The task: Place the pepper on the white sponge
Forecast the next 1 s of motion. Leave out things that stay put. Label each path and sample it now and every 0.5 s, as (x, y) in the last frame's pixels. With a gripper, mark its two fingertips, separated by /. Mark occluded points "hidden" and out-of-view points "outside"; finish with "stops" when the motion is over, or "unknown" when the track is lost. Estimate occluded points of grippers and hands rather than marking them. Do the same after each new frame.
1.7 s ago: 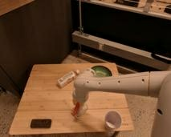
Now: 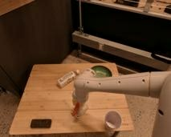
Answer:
robot gripper: (73, 112)/(80, 115) (72, 111)/(81, 115) (71, 103)/(86, 109)

